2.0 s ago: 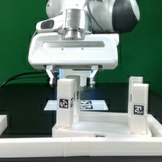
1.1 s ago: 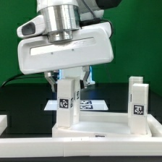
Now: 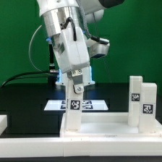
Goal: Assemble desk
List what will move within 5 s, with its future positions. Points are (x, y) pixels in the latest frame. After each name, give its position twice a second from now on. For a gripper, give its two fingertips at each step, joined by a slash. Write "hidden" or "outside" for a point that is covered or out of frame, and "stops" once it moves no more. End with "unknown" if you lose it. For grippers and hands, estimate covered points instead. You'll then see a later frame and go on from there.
white tagged desk leg: (74, 105) (74, 106) (74, 106) (74, 106) (71, 107) (71, 107) (71, 107) (71, 107) (69, 107) (69, 107) (72, 108)
robot gripper: (73, 90)/(78, 93) (68, 94)/(86, 95) (64, 96)/(90, 95) (66, 95)/(87, 94) (71, 94)/(80, 94) (74, 95)/(82, 96) (60, 81)/(89, 77) (50, 95)/(86, 90) (56, 97)/(79, 94) (60, 96)/(75, 96) (69, 95)/(74, 99)

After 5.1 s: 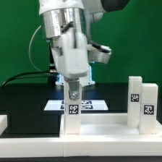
robot gripper: (71, 95)/(74, 99) (64, 96)/(82, 99) (63, 97)/(81, 99) (61, 97)/(80, 98) (64, 97)/(78, 97) (72, 95)/(75, 99) (71, 96)/(78, 99) (64, 98)/(83, 99) (58, 99)/(87, 99) (62, 99)/(82, 100) (67, 98)/(78, 101)

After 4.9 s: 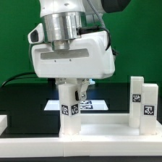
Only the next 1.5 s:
robot gripper: (64, 98)/(78, 100) (80, 99)/(78, 103) (82, 98)/(76, 104) (91, 77)/(89, 81)

